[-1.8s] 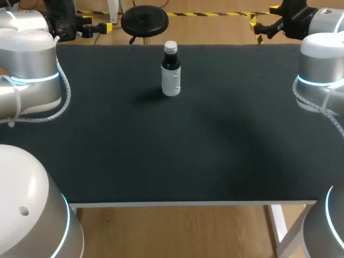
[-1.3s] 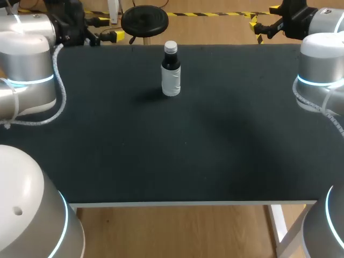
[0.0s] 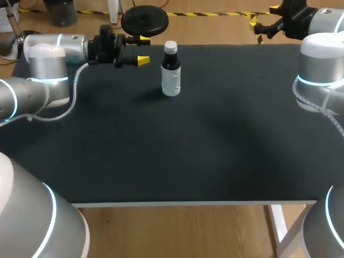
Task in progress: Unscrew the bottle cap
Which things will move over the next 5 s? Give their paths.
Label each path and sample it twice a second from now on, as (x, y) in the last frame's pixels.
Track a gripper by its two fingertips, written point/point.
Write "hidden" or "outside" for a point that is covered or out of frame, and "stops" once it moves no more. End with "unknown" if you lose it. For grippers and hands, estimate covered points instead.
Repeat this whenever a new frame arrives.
robot's left gripper: (150, 41)/(149, 56) (158, 42)/(156, 57) (166, 44)/(162, 58) (173, 45)/(169, 59) (178, 46)/(174, 61) (178, 47)/(174, 58) (177, 47)/(174, 54) stops

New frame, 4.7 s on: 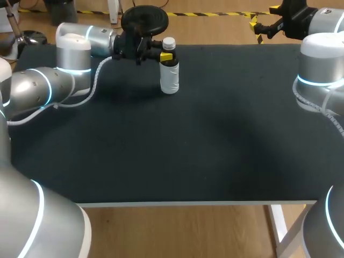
robot's right gripper: (250, 24)/(267, 10) (247, 23)/(264, 10) (219, 26)/(237, 13) (192, 43)/(210, 31) (175, 46)/(194, 34) (161, 48)/(179, 36) (154, 50)/(171, 38) (153, 48)/(170, 37) (155, 47)/(172, 36) (158, 44)/(170, 36) (160, 43)/(167, 38)

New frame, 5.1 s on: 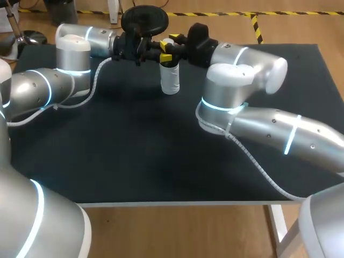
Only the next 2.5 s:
white bottle cap: (168, 44) (169, 44) (169, 44) (169, 41) (194, 46) (219, 51)
robot's right gripper: (160, 43)/(166, 38) (163, 44)/(167, 37) (164, 44)/(164, 38) (164, 41)/(162, 34) (193, 26)/(189, 19) (225, 42)/(221, 36)

